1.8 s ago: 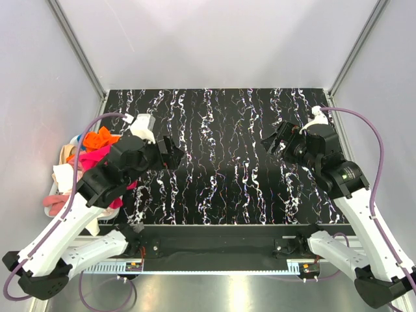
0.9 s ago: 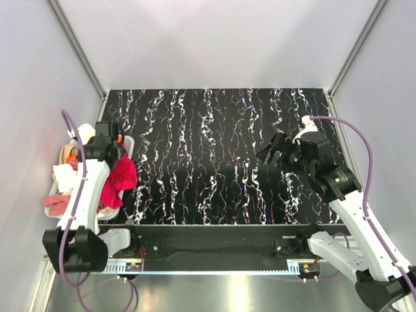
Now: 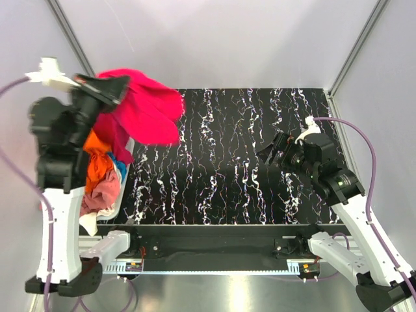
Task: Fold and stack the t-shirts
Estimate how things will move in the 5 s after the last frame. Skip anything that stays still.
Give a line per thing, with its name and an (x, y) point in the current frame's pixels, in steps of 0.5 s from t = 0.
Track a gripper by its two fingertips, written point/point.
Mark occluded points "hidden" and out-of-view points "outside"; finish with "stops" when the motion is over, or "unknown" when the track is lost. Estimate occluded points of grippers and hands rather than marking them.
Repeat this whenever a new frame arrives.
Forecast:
crimson t-shirt: (136, 111) (179, 132) (212, 115) (202, 144) (194, 166) (202, 155) (220, 134) (238, 139) (240, 142) stops
robot's left gripper: (130, 75)/(130, 75) (199, 105)/(199, 105) (205, 70)/(205, 70) (165, 155)/(165, 155) (164, 164)/(164, 164) (170, 160)/(170, 160) (162, 130)/(170, 125) (174, 155)/(186, 151) (179, 149)/(186, 145) (181, 145)/(187, 141) (187, 142)/(187, 142)
robot's right gripper: (258, 153)/(277, 159) (261, 154)/(279, 161) (262, 150)/(281, 159) (258, 160)/(276, 169) (244, 148)/(257, 157) (237, 140)/(237, 140) (279, 113)/(279, 113) (276, 168)/(278, 170) (279, 162)/(283, 167) stops

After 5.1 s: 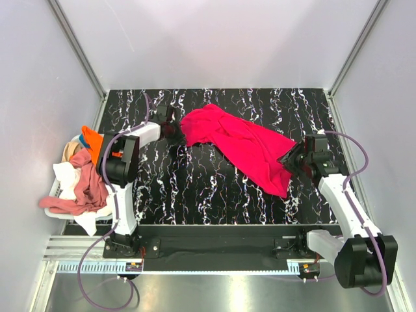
crimson t-shirt: (242, 144) (240, 144) (238, 145) (238, 143) (232, 135) (243, 162) (228, 170) (215, 107) (236, 156) (205, 176) (223, 177)
robot's left gripper: (186, 142)/(186, 142) (173, 121)/(173, 121) (166, 141)/(166, 141) (164, 143)/(164, 143) (149, 85)/(149, 85) (96, 116)/(96, 116) (126, 60)/(126, 60) (119, 64)/(119, 64) (53, 107)/(53, 107) (98, 47)/(98, 47) (163, 107)/(163, 107)
robot's right gripper: (278, 161)/(283, 166) (283, 174)/(288, 181) (282, 171)/(287, 177) (284, 169)/(284, 169) (323, 100)/(323, 100) (393, 131)/(393, 131) (334, 87)/(334, 87) (335, 81)/(335, 81) (379, 120)/(379, 120) (336, 84)/(336, 84) (296, 119)/(296, 119)

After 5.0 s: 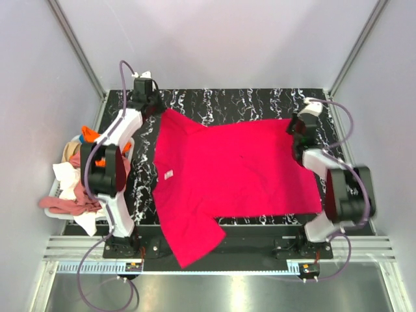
crimson t-shirt: (224, 177) (225, 166) stops
robot's left gripper: (165, 107)/(165, 107) (171, 92)/(171, 92) (173, 93)/(173, 93) (177, 107)/(177, 107) (175, 98)/(175, 98) (171, 95)/(171, 95) (174, 95)/(174, 95) (171, 101)/(171, 101) (170, 104)/(170, 104) stops
robot's right gripper: (294, 120)/(294, 120) (297, 101)/(297, 101) (296, 94)/(300, 98) (288, 112)/(291, 116) (288, 110)/(291, 113) (290, 115)/(290, 115) (287, 111)/(287, 111) (292, 105)/(292, 105) (287, 103)/(290, 106) (289, 110)/(292, 113) (287, 110)/(289, 112)

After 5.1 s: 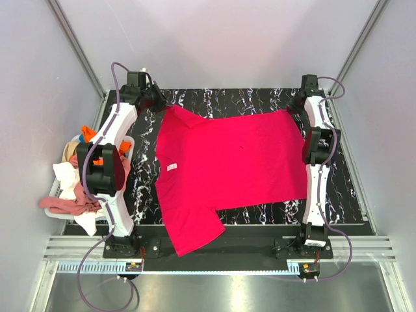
crimson t-shirt: (226, 166) (226, 166) (226, 167) (227, 169) (229, 172) stops
robot's left gripper: (171, 105)/(171, 105) (171, 103)/(171, 103) (170, 108)/(170, 108) (179, 128)/(179, 128) (172, 144)/(172, 144) (175, 159)/(175, 159) (177, 165)/(177, 165) (177, 165)/(177, 165) (177, 165)/(177, 165) (176, 157)/(176, 157) (172, 135)/(172, 135)
robot's right gripper: (288, 111)/(288, 111) (287, 111)/(287, 111) (290, 109)/(290, 109) (289, 100)/(292, 104) (286, 108)/(291, 113) (283, 111)/(288, 116) (276, 109)/(282, 113) (274, 107)/(280, 111) (272, 115)/(277, 117) (279, 116)/(279, 116) (286, 107)/(286, 107)

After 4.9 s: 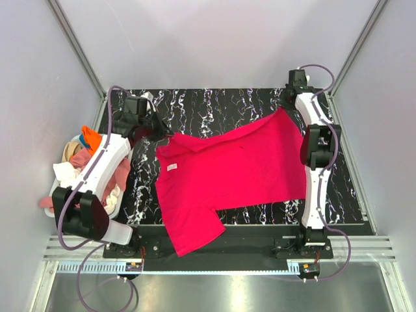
robot's left gripper: (172, 134)/(172, 134) (167, 151)/(167, 151) (168, 171)/(168, 171) (172, 178)/(172, 178) (173, 187)/(173, 187) (172, 188)/(172, 188) (171, 193)/(175, 192) (179, 163)/(184, 162) (172, 156)/(177, 154) (174, 154)/(179, 153) (180, 131)/(187, 129)
robot's right gripper: (284, 108)/(284, 108) (294, 117)/(294, 117) (297, 132)/(297, 132) (296, 141)/(296, 141) (297, 143)/(297, 143) (298, 144)/(298, 144) (300, 148)/(304, 150) (296, 139)/(299, 141) (309, 149)/(312, 151) (299, 139)/(301, 141) (301, 122)/(305, 125)

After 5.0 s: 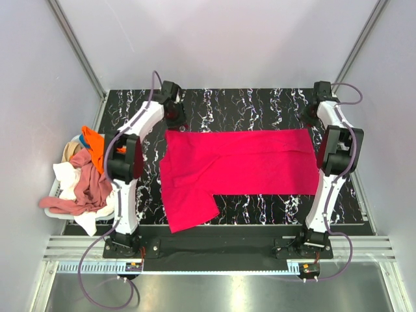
robot's left gripper: (179, 129)/(186, 127) (165, 143)/(165, 143) (166, 154)/(166, 154) (165, 156)/(165, 156) (164, 155)/(164, 155) (161, 143)/(161, 143) (172, 140)/(172, 140) (163, 133)/(167, 132) (170, 182)/(178, 181) (173, 178)/(181, 176) (176, 169)/(183, 167)
robot's right gripper: (300, 121)/(304, 124) (235, 138)/(243, 144) (207, 162)/(215, 167) (205, 168)/(207, 169) (208, 163)/(208, 163) (212, 167)/(212, 167) (209, 165)/(211, 166) (213, 164)/(215, 164) (209, 165)/(213, 166) (205, 165)/(210, 167) (209, 165)/(209, 165)

